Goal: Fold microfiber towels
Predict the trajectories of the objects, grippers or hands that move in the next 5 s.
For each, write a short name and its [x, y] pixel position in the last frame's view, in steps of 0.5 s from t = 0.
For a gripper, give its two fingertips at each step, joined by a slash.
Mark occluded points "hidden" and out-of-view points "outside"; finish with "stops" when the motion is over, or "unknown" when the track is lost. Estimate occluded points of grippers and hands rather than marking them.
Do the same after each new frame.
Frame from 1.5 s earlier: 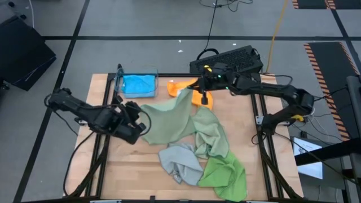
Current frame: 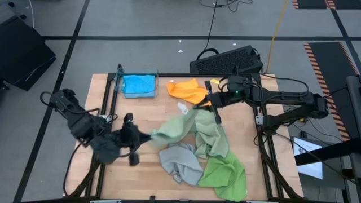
pale green towel with white tag: [176, 127] [172, 131] [173, 127] [174, 125] [174, 123] [175, 123] [176, 129] [176, 135] [179, 128] [182, 123] [180, 120]
robot's left gripper: [154, 139]/[154, 139] [142, 118]/[142, 118] [148, 121]/[148, 122] [155, 118]/[156, 118] [145, 106]/[145, 106] [168, 116]/[168, 116] [165, 129]/[165, 129] [154, 130]/[154, 130] [154, 109]/[154, 109] [168, 131]/[168, 131] [152, 98]/[152, 98]
robot's right gripper: [193, 108]/[193, 108] [187, 100]/[187, 100] [186, 93]/[186, 93] [194, 99]/[194, 98] [191, 93]/[191, 93] [190, 93]/[190, 93] [191, 109]/[191, 109] [196, 115]/[196, 115] [193, 92]/[193, 92] [189, 94]/[189, 94] [190, 86]/[190, 86]

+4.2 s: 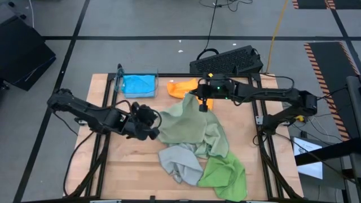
pale green towel with white tag: [182, 122] [182, 124] [179, 119] [178, 120] [177, 121] [176, 123] [177, 124] [177, 126] stops
robot's left gripper: [158, 116]/[158, 116] [164, 118]/[164, 118] [154, 95]/[154, 95] [156, 103]/[156, 103] [148, 100]/[148, 100] [147, 107]/[147, 107] [147, 111]/[147, 111] [150, 119]/[150, 119] [153, 127]/[153, 127] [154, 133]/[154, 134] [153, 137]/[154, 139]
robot's right gripper: [190, 92]/[190, 92] [188, 94]/[188, 94] [191, 83]/[191, 83] [186, 92]/[186, 92] [184, 95]/[184, 95] [180, 102]/[180, 102] [186, 97]/[186, 97] [191, 108]/[191, 108] [194, 117]/[194, 117] [194, 119]/[194, 118] [194, 121]/[194, 121]

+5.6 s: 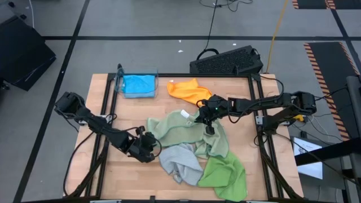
robot's left gripper: [155, 141]/[157, 145] [160, 130]/[162, 134] [163, 127]/[165, 131] [179, 122]/[183, 131] [184, 121]/[187, 130] [184, 121]/[184, 121] [184, 121]/[184, 122] [185, 122]/[185, 122] [183, 121]/[183, 121] [180, 112]/[180, 113] [182, 114]/[183, 115]
robot's right gripper: [194, 122]/[194, 121] [194, 118]/[194, 118] [193, 121]/[193, 120] [187, 121]/[187, 121] [187, 124]/[187, 123] [194, 122]/[194, 118] [192, 119]/[191, 113] [190, 122]/[188, 119] [195, 115]/[195, 115] [197, 99]/[197, 99] [198, 101]/[198, 98]

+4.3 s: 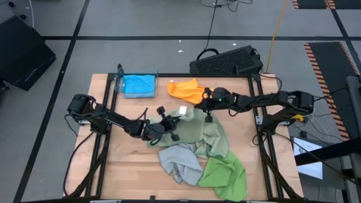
robot's left gripper: [182, 116]/[182, 117] [181, 113]/[182, 113] [184, 116]/[184, 117] [185, 119]/[185, 120] [186, 121]/[186, 122] [189, 124]/[190, 127] [192, 125]/[194, 131] [190, 129]/[192, 135] [189, 127]/[191, 134] [189, 123]/[193, 130] [192, 126]/[192, 127]
robot's right gripper: [194, 106]/[194, 106] [195, 98]/[196, 96] [206, 111]/[206, 108] [203, 123]/[203, 121] [197, 120]/[197, 120] [200, 129]/[201, 127] [198, 135]/[199, 130] [198, 135]/[200, 128] [196, 130]/[198, 127] [196, 123]/[196, 122] [204, 127]/[205, 123]

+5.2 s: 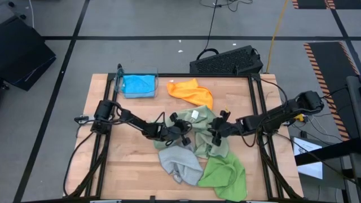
robot's left gripper: [192, 125]/[192, 125] [192, 124]/[192, 125] [192, 126]/[192, 126] [192, 129]/[193, 130] [192, 131]/[193, 133] [192, 130]/[193, 134] [193, 132]/[194, 136] [195, 132]/[196, 137] [199, 128]/[201, 135] [200, 127]/[201, 128] [206, 125]/[207, 125]
robot's right gripper: [207, 130]/[209, 124] [201, 132]/[204, 127] [203, 127]/[203, 126] [211, 120]/[211, 120] [215, 125]/[216, 119] [212, 133]/[213, 127] [212, 119]/[212, 119] [211, 123]/[211, 122] [211, 125]/[211, 125] stops

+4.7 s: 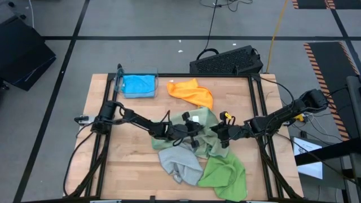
robot's left gripper: [205, 126]/[205, 127] [206, 123]/[206, 124] [208, 126]/[208, 126] [209, 127]/[209, 128] [209, 128]/[209, 130] [205, 129]/[206, 136] [200, 128]/[202, 135] [204, 131]/[204, 131] [201, 128]/[202, 132] [203, 130]/[204, 130] [206, 135]/[206, 136]

